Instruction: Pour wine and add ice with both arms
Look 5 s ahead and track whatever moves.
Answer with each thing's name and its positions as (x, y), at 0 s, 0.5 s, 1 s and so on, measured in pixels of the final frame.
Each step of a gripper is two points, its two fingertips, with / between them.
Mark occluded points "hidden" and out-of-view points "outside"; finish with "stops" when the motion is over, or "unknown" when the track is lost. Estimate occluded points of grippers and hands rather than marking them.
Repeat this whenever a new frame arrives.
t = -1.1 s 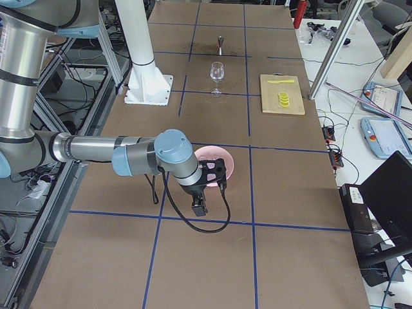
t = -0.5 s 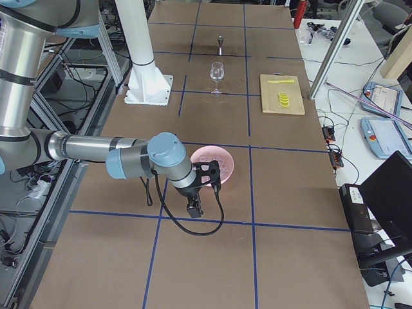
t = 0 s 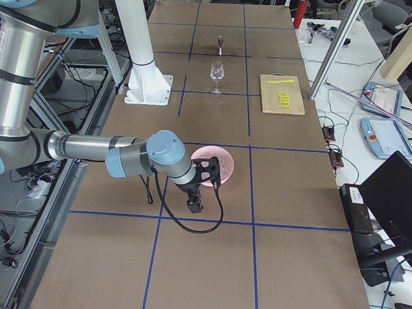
clear ice cube: hidden hidden (210, 172) (210, 172) (210, 172) (210, 171) (211, 168) (214, 158) (222, 136) (224, 111) (221, 83)
robot's right gripper: (200, 184)/(201, 208) (206, 165)/(205, 188) (211, 149)/(210, 168) (209, 148)/(210, 165) (208, 159)/(210, 172) (211, 160)/(212, 172) (211, 162)/(212, 171) (213, 159)/(213, 164) (219, 139)/(220, 144) (229, 107)/(230, 111) (223, 79)/(222, 82)

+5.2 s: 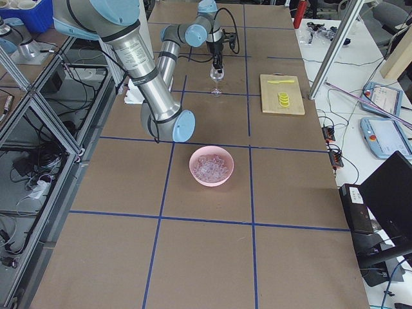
robot's right gripper: (221, 71)/(220, 75) (220, 61)/(219, 64) (216, 63)/(216, 65) (216, 60)/(215, 67) (226, 59)/(225, 69) (245, 82)/(248, 93) (241, 133)/(247, 147) (217, 187)/(218, 206) (212, 193)/(211, 214) stops

